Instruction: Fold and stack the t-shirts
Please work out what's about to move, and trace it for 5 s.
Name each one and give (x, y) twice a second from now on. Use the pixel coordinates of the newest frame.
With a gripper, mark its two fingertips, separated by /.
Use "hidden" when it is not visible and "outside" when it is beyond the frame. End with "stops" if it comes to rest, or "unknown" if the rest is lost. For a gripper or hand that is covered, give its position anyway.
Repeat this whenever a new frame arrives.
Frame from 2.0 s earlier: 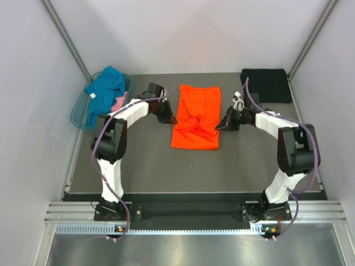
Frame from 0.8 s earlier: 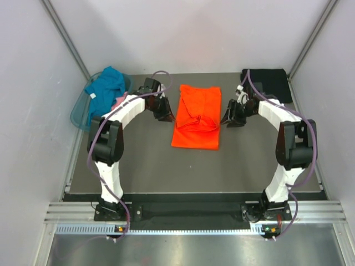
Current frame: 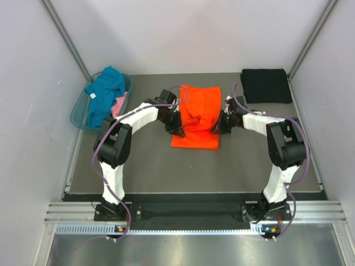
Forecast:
robot's left gripper: (184, 136)/(185, 136) (189, 131)/(191, 130) (182, 126)/(186, 124) (183, 130)/(184, 130) (179, 142)/(180, 141) (181, 129)/(183, 128) (186, 118)/(188, 117) (179, 119)/(181, 118) (168, 129)/(173, 126) (168, 145)/(173, 142) (170, 146)/(173, 145)
robot's right gripper: (211, 132)/(211, 132) (209, 113)/(211, 114) (214, 131)/(221, 132) (214, 137)/(218, 138) (211, 151)/(211, 151) (211, 129)/(212, 130) (208, 121)/(208, 121) (219, 115)/(220, 116) (217, 131)/(222, 134) (215, 150)/(220, 154) (215, 150)/(218, 152)

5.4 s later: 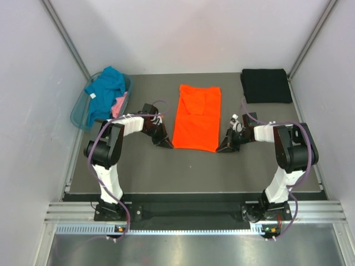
orange t-shirt: (197, 119) (196, 136) (196, 138) (196, 138) (196, 138) (196, 141) (197, 144) (197, 145) (197, 142) (197, 134) (197, 128)
robot's left gripper: (173, 147)/(173, 147) (170, 167)/(170, 167) (163, 161)/(171, 159) (168, 163)/(174, 160) (171, 165)/(176, 163) (173, 164)/(173, 164) (172, 165)/(172, 165) (172, 165)/(172, 165) (173, 158)/(173, 158) (176, 133)/(176, 133) (180, 117)/(180, 117)
robot's right gripper: (216, 151)/(216, 151) (219, 170)/(219, 170) (219, 166)/(223, 168) (215, 164)/(219, 166) (213, 164)/(217, 166) (215, 168)/(215, 168) (217, 173)/(217, 173) (218, 173)/(218, 173) (217, 161)/(217, 161) (214, 135)/(214, 135) (216, 123)/(216, 123)

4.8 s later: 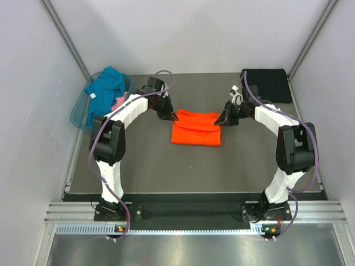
robot's left gripper: (178, 120)/(178, 120) (182, 115)/(182, 115) (178, 115)/(184, 111) (177, 111)/(180, 109) (196, 128)/(197, 128) (188, 111)/(190, 110) (180, 108)/(187, 105) (187, 105)/(189, 103) (185, 106)/(188, 104) (183, 115)/(187, 112) (180, 119)/(184, 117)
robot's right gripper: (215, 124)/(215, 124) (215, 123)/(215, 123) (216, 117)/(220, 121) (218, 115)/(225, 118) (206, 127)/(207, 127) (212, 111)/(214, 112) (211, 112)/(219, 115) (215, 112)/(218, 112) (214, 110)/(217, 111) (211, 113)/(214, 116) (212, 127)/(213, 128)

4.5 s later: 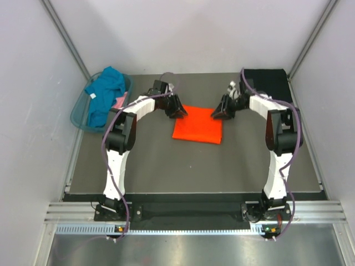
orange t-shirt: (198, 125) (198, 124) (198, 124) (197, 125) (197, 126) (197, 126) (198, 127) (198, 128) (197, 128) (198, 127) (211, 116)
robot's left gripper: (183, 116)/(187, 114) (181, 120)/(185, 117) (185, 133)/(188, 130) (177, 133)/(181, 131) (188, 113)/(190, 110) (182, 109)/(184, 106) (179, 112)/(183, 110) (173, 124)/(178, 123) (174, 126)/(178, 125) (173, 126)/(178, 124) (160, 123)/(166, 121)
robot's right gripper: (210, 117)/(213, 119) (211, 126)/(212, 126) (198, 138)/(199, 139) (213, 142)/(214, 143) (203, 115)/(203, 116) (214, 106)/(216, 108) (220, 106)/(228, 111) (217, 114)/(224, 118) (205, 117)/(210, 120) (208, 120)/(208, 120) (223, 103)/(223, 103)

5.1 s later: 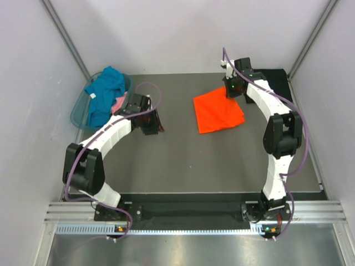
orange t-shirt: (219, 111) (241, 92) (254, 81) (261, 75) (260, 78) (261, 79) (262, 80) (259, 78) (257, 78) (262, 81) (264, 82)
robot's left gripper: (158, 133)/(164, 131) (155, 145)/(160, 143) (156, 148)/(161, 146) (157, 148)/(163, 146) (158, 148)/(163, 146) (159, 147)/(164, 145) (160, 146)/(165, 145) stops
robot's right gripper: (227, 97)/(227, 97) (245, 76)/(245, 76) (257, 70)/(257, 70) (266, 59)/(266, 59) (265, 65)/(265, 65) (271, 65)/(271, 65) (269, 65)/(269, 65) (266, 63)/(266, 63) (263, 63)/(263, 63) (269, 68)/(269, 68) (270, 68)/(270, 68)

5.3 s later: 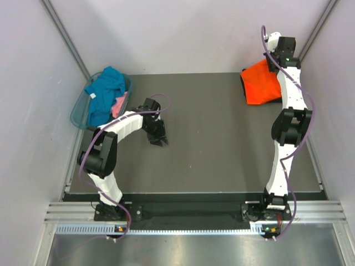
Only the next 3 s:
robot's left gripper: (163, 145)/(168, 144) (163, 145)/(168, 144) (162, 145)/(167, 144) (163, 140)/(169, 139) (170, 134)/(176, 133) (172, 136)/(179, 133) (164, 156)/(169, 153)
robot's right gripper: (273, 66)/(273, 66) (277, 68)/(277, 68) (278, 74)/(278, 74) (274, 75)/(292, 72) (269, 57)/(291, 57) (215, 110)/(230, 110) (222, 155)/(232, 159)

